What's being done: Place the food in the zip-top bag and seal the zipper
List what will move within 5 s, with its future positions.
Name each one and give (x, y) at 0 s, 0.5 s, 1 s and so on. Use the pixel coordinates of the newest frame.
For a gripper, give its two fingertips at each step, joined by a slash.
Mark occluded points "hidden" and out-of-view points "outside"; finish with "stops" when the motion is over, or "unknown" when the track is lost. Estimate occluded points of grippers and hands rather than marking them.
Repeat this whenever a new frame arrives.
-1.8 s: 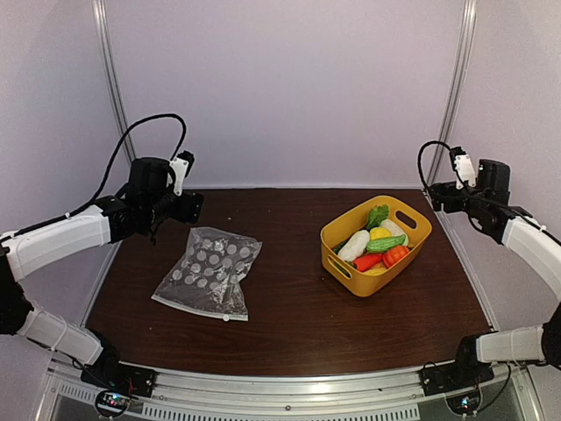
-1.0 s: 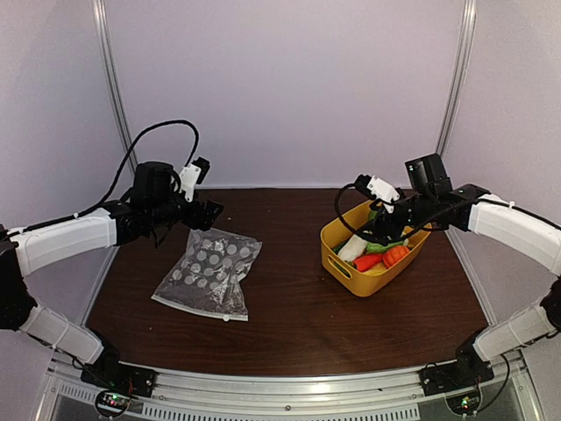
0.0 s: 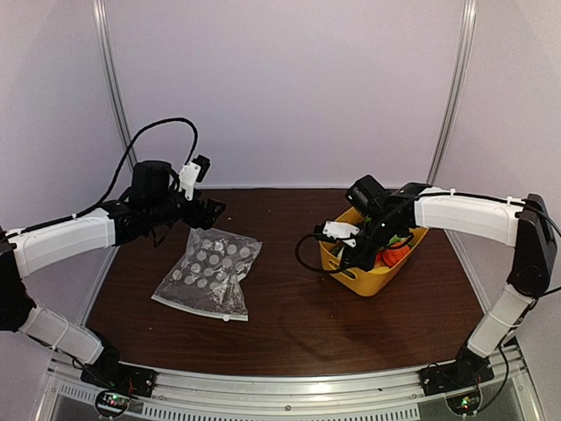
clear polka-dot zip-top bag: (209, 273) (209, 273) (209, 273) (209, 273) (209, 269) (243, 233) (241, 157) (237, 164) (242, 185) (247, 199) (254, 200)
yellow basket of toy vegetables: (373, 246) (374, 253) (379, 254) stops
robot's left gripper: (201, 194)/(225, 207) (204, 195)/(227, 207) (196, 212)/(223, 221) (201, 270)/(227, 281) (217, 287)/(223, 289) (241, 253)/(241, 253) (241, 163)/(241, 163) (232, 166)/(232, 166) (237, 171)/(237, 171) (240, 170)/(240, 170) (241, 166)/(241, 166)
robot's right gripper: (343, 266)/(344, 264) (387, 290)/(387, 289) (375, 269)/(375, 248) (330, 254)/(333, 237) (333, 247)/(336, 230) (337, 247)/(341, 230) (332, 196)/(340, 179) (298, 197)/(305, 181) (274, 195)/(281, 186) (272, 200)/(278, 191) (273, 198)/(277, 193)

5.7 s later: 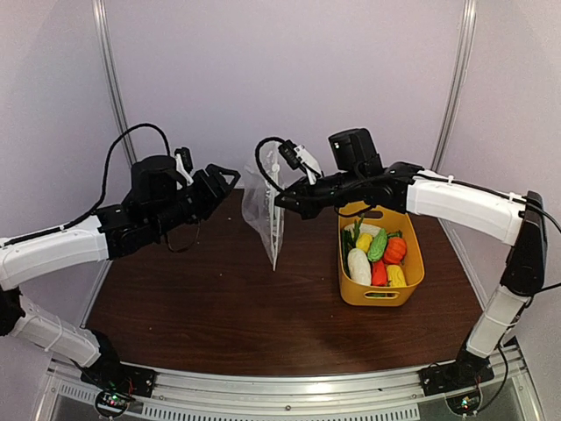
clear polka-dot zip-top bag: (264, 202) (279, 217) (269, 218) (277, 222) (279, 224) (268, 223) (273, 227) (276, 235) (274, 253) (275, 256) (277, 257)
robot's left gripper: (224, 192)/(239, 175) (243, 209)/(269, 209) (244, 210)/(264, 213) (248, 210)/(273, 216) (247, 213)/(257, 215) (227, 198)/(227, 198) (232, 206)/(232, 206) (251, 214)/(251, 214) (255, 224)/(255, 224) (258, 231)/(258, 231) (261, 234)/(261, 234)
robot's right gripper: (275, 202)/(275, 202) (273, 209)/(273, 209) (272, 209)/(272, 209) (270, 209)/(271, 209) (270, 209)/(270, 209) (278, 216)/(278, 216) (288, 224)/(289, 223) (309, 212)/(311, 194) (313, 238)/(305, 213) (307, 239)/(303, 218) (305, 235)/(302, 221)

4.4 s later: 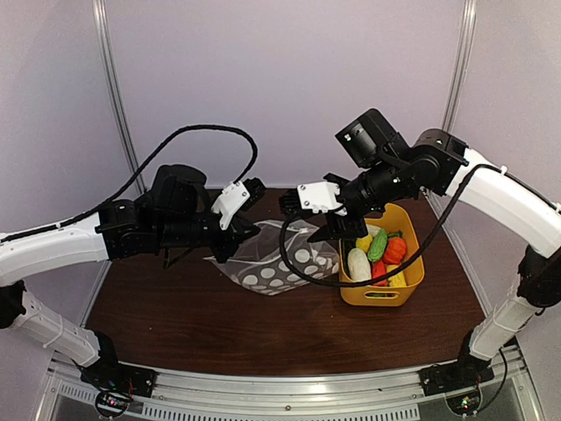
clear polka-dot zip-top bag: (275, 256) (276, 257) (278, 258) (274, 262) (269, 265) (264, 269) (261, 270) (258, 271) (256, 265) (251, 236) (251, 211)
robot's left gripper: (258, 230)/(258, 230) (261, 233)/(261, 233) (262, 237)/(262, 237) (257, 224)/(269, 251) (256, 219)/(270, 259) (265, 231)/(268, 241) (261, 237)/(261, 237) (259, 236)/(259, 237) (258, 237)/(258, 237) (238, 198)/(238, 199) (235, 180)/(235, 180)
robot's right gripper: (309, 242)/(303, 218) (305, 235)/(302, 221) (307, 230)/(306, 223) (306, 229)/(305, 226) (300, 230)/(299, 227) (299, 232)/(299, 229) (303, 230)/(302, 227) (306, 229)/(305, 227) (311, 235)/(308, 216) (305, 180)/(311, 169) (277, 209)/(284, 193)

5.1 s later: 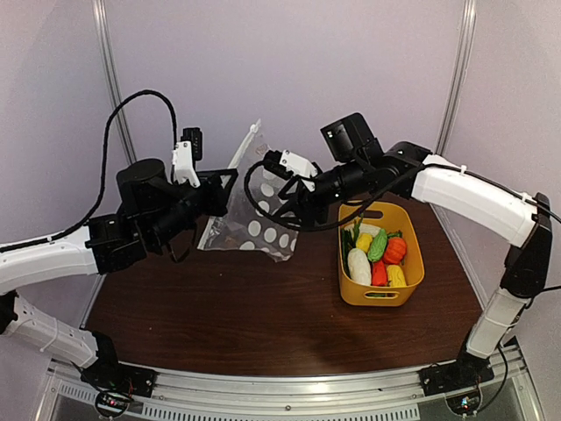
clear polka-dot zip-top bag: (252, 205) (259, 213) (258, 220) (260, 247) (266, 257) (270, 261) (273, 264) (276, 264) (279, 258) (280, 258) (279, 253)
robot's left gripper: (234, 172)/(235, 172) (248, 177)/(248, 177) (253, 185)/(257, 184) (236, 232)/(257, 228) (244, 239)/(262, 236) (201, 247)/(224, 238) (205, 300)/(219, 294) (236, 288)/(248, 283) (243, 287)/(250, 284) (248, 283)/(253, 281) (254, 276)/(254, 276)
robot's right gripper: (273, 219)/(280, 198) (264, 223)/(276, 183) (262, 209)/(262, 209) (282, 249)/(285, 239) (277, 262)/(280, 245) (278, 263)/(283, 242) (261, 294)/(267, 272) (268, 292)/(275, 275) (266, 293)/(273, 278) (263, 292)/(269, 281) (266, 281)/(267, 281)

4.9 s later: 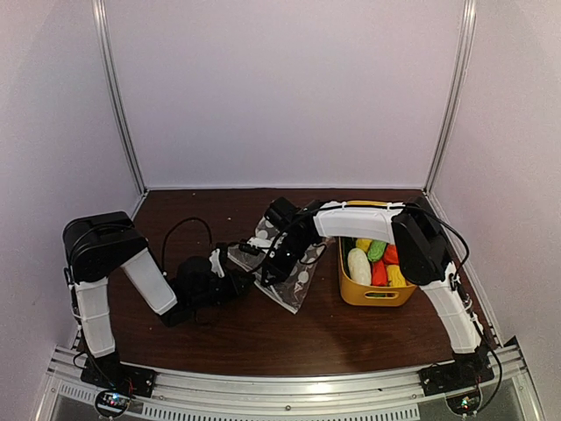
clear polka-dot zip-top bag: (280, 258) (276, 240) (262, 231) (247, 225) (243, 209) (249, 212) (254, 215) (226, 217) (229, 229) (260, 232) (263, 224)
robot's left gripper: (254, 277)/(254, 277) (252, 269)/(252, 269) (240, 247)/(251, 243) (224, 231)/(225, 231) (217, 219)/(217, 219) (211, 197)/(211, 197) (233, 171)/(233, 171) (215, 184)/(215, 185) (237, 230)/(237, 230) (270, 228)/(270, 228) (273, 219)/(273, 219)
robot's right gripper: (265, 285)/(266, 283) (268, 236)/(268, 235) (254, 230)/(255, 229) (259, 220)/(260, 220) (273, 201)/(273, 200) (257, 217)/(282, 182) (357, 205)/(374, 188) (371, 221)/(385, 213) (375, 230)/(393, 222) (372, 238)/(390, 231) (364, 244)/(384, 240)

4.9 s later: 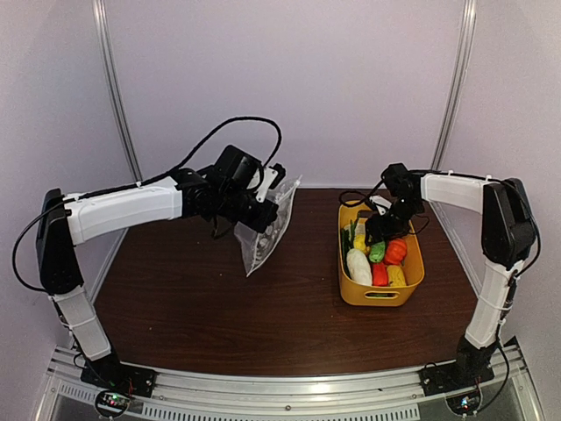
clear polka-dot zip-top bag: (264, 225) (261, 220) (262, 216) (263, 216) (264, 216) (268, 216) (290, 212) (299, 215) (300, 218) (293, 212) (287, 207)
bumpy green toy gourd: (378, 247) (377, 250) (376, 252) (374, 256) (376, 251) (370, 213) (315, 180) (281, 169) (264, 173) (266, 186) (268, 199)
robot's left gripper: (274, 218)/(274, 218) (270, 215)/(270, 215) (268, 208)/(268, 208) (266, 208)/(266, 208) (266, 208)/(266, 208) (270, 206)/(270, 206) (284, 191)/(284, 191) (290, 193)/(290, 193) (285, 189)/(285, 189) (282, 193)/(282, 193) (279, 190)/(279, 190)
robot's right gripper: (366, 243)/(385, 239) (365, 243)/(381, 241) (373, 248)/(390, 243) (364, 259)/(381, 255) (371, 250)/(381, 247) (362, 210)/(369, 207) (310, 178)/(313, 168) (256, 175)/(259, 160) (257, 188)/(259, 172) (262, 205)/(262, 188) (263, 213)/(264, 196)

